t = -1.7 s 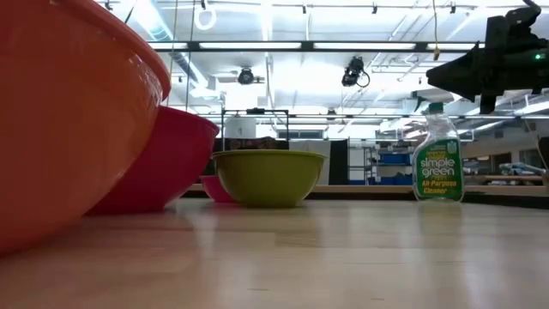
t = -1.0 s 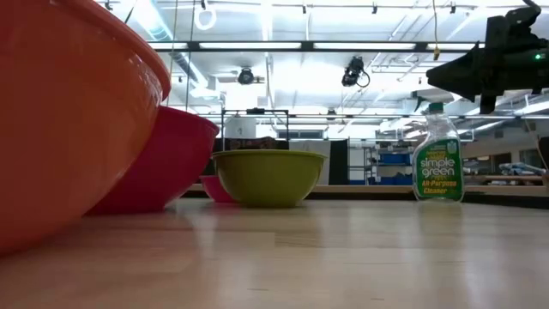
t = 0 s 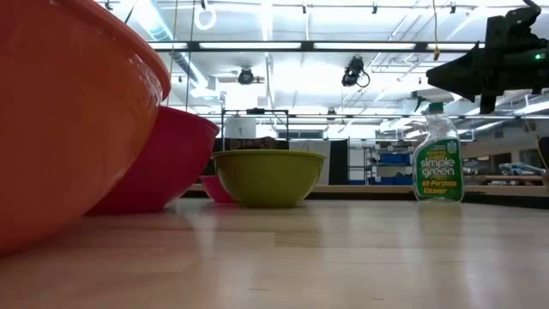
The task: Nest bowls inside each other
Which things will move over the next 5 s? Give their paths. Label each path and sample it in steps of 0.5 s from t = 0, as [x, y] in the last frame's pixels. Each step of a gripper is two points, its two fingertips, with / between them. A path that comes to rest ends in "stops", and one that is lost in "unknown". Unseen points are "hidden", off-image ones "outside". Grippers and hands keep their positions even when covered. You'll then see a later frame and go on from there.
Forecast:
orange bowl: [65, 120] [65, 120] [65, 120] [65, 120] [65, 120] [65, 120] [69, 121] [85, 123] [103, 96] [88, 13] [107, 17]
robot's left gripper: [134, 78]/[122, 65] [138, 53]/[126, 35] [139, 56]/[130, 36] [127, 56]/[107, 28] [117, 44]/[90, 16] [117, 38]/[91, 12] [116, 39]/[86, 8] [115, 41]/[86, 11] [101, 10]/outside outside outside
robot's right gripper: [426, 76]/[427, 82] [431, 53]/[432, 61] outside [276, 27]/[281, 35] [201, 13]/[211, 24] [136, 46]/[173, 80] [131, 103]/[183, 133] [163, 124]/[173, 129] [175, 117]/[179, 120] outside/[169, 3] [193, 22]/[196, 25]

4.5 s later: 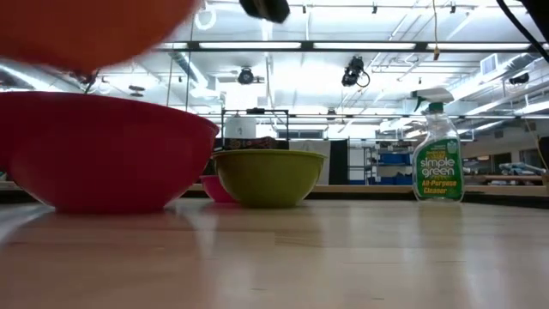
orange bowl: [88, 13] [107, 17] [101, 36] [109, 76] [117, 117] hidden hidden hidden hidden hidden hidden
lime green bowl: [269, 178] [269, 178] [269, 178] [269, 178] [269, 178] [269, 178] [269, 178] [269, 178] [270, 178] [270, 178] [269, 159]
robot's left gripper: outside outside outside [126, 1]/outside [123, 17]/[118, 3] [126, 22]/[119, 10] [125, 22]/[118, 9] [122, 22]/[111, 5] [119, 28]/[109, 12] stops
robot's right gripper: outside/[169, 3] [193, 22]/[196, 25] [180, 39]/[182, 42] [178, 74]/[180, 76] [184, 103]/[188, 106] [183, 108]/[195, 117] [210, 85]/[231, 96] [306, 128]/[321, 122] [309, 147]/[326, 143] [305, 170]/[322, 169] [309, 187]/[316, 186]

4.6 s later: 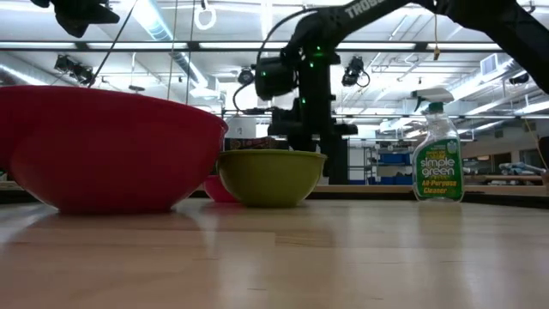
large red bowl: [110, 149] [106, 148] [102, 148] [105, 148] [133, 148] [161, 149] [166, 149] stops
lime green bowl: [270, 178] [269, 155] [267, 132] [266, 113] hidden hidden hidden hidden hidden hidden hidden
robot's left gripper: [119, 30]/[109, 13] [118, 31]/[108, 15] [118, 33]/[107, 17] [118, 33]/[107, 17] [117, 34]/[106, 18] [111, 32]/[96, 14] [108, 31]/[91, 10] stops
robot's right gripper: [306, 180]/[323, 178] [307, 184]/[311, 184] [316, 137]/[317, 137] [287, 95]/[288, 95] [211, 113]/[213, 114] [210, 121]/[215, 123] [198, 104]/[213, 114] [192, 71]/[209, 86] [174, 49]/[191, 66] [172, 42]/[191, 58] [168, 38]/[187, 56]

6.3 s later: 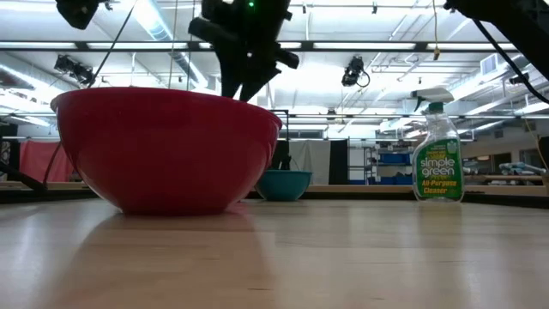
teal bowl: [280, 185] [280, 185] [280, 185] [280, 185] [280, 185] [280, 185] [280, 185] [291, 182] [281, 134] hidden hidden
robot's left gripper: [117, 8]/outside [118, 13]/outside [128, 29]/[113, 12] [140, 24]/[124, 7] [140, 33]/[130, 18] [141, 35]/[131, 21] [150, 64]/[147, 57] [150, 63]/[147, 56] [149, 61]/[143, 53] [148, 44]/[141, 33] [148, 41]/[142, 30]
robot's right gripper: [226, 104]/[242, 105] [234, 128]/[244, 124] [236, 142]/[245, 136] [251, 118]/[259, 116] [278, 148]/[282, 145] [293, 169]/[290, 163] [295, 184]/[290, 176] [300, 188]/[299, 186] [298, 139]/[298, 138] [212, 101]/[212, 100] [206, 138]/[206, 137]

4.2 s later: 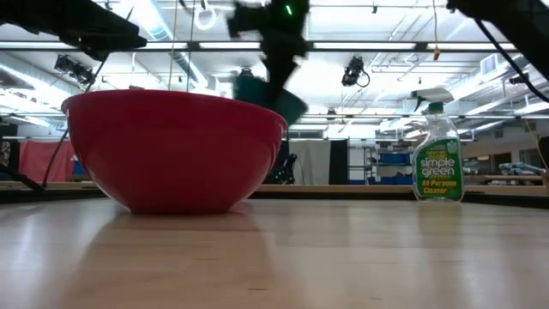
large red bowl: [175, 150] [175, 150] [175, 150] [175, 150] [175, 150] [175, 150] [175, 150] [172, 150] [167, 150] stops
robot's left gripper: [146, 53]/[139, 43] [148, 40]/[142, 29] [148, 41]/[142, 30] [148, 44]/[142, 33] [144, 41]/[128, 28] [155, 66]/[151, 56] [156, 64]/[154, 52] [156, 65]/[154, 53] [156, 65]/[154, 53] [156, 66]/[154, 54] [155, 69]/[152, 57]
robot's right gripper: [269, 106]/[269, 106] [207, 131]/[208, 130] [206, 134]/[206, 133] [240, 75]/[244, 79] [279, 117]/[283, 118] [274, 149]/[280, 151] [246, 168]/[252, 170] [236, 149]/[240, 152] [247, 160]/[251, 163] [272, 192]/[276, 194] [287, 167]/[291, 169]

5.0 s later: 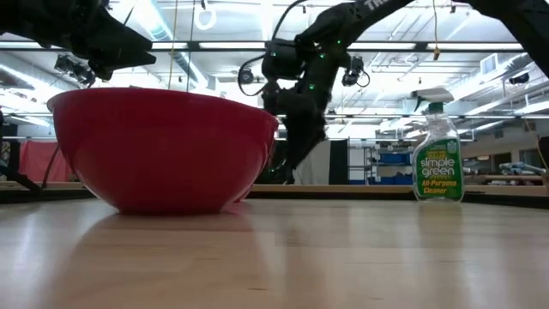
small pink bowl: [227, 189] [227, 189] [229, 188] [235, 185] [231, 188] hidden hidden hidden [235, 185] [240, 188] [241, 189]
robot's left gripper: [155, 69]/[152, 57] [155, 69]/[151, 56] [154, 71]/[149, 59] [153, 74]/[148, 61] [153, 74]/[148, 62] [153, 74]/[148, 62] [152, 73]/[146, 59] [152, 73]/[146, 59] [152, 74]/[145, 60] [150, 78]/[144, 67] [149, 79]/[142, 66]
robot's right gripper: [287, 167]/[291, 169] [253, 150]/[265, 158] [236, 174]/[254, 181] [245, 184]/[256, 186] [248, 177]/[249, 177] [240, 162]/[241, 162] [231, 167]/[247, 170] [235, 175]/[251, 179] [244, 177]/[244, 177] [251, 151]/[252, 151] [247, 151]/[243, 150]

